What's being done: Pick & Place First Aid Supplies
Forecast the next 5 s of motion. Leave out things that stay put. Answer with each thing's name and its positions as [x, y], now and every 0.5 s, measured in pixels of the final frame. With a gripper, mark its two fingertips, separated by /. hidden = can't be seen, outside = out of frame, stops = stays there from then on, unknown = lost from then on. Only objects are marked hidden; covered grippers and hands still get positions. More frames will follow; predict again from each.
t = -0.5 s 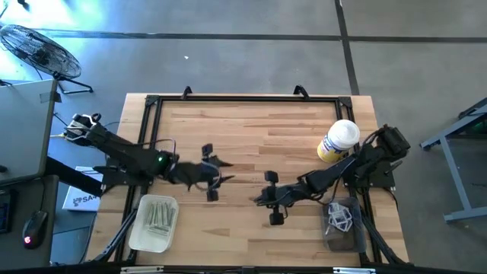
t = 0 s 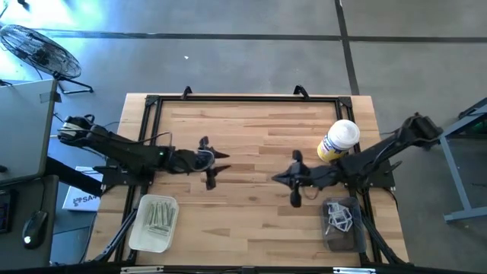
robot's left gripper: [230, 157]/[232, 165] [208, 140]/[210, 148] [197, 135]/[199, 142] [186, 133]/[188, 140] [189, 136]/[191, 143] [192, 143]/[192, 143] stops
robot's right gripper: [270, 181]/[270, 181] [291, 168]/[291, 168] [309, 150]/[309, 149] [311, 164]/[311, 163] [302, 165]/[302, 165] stops

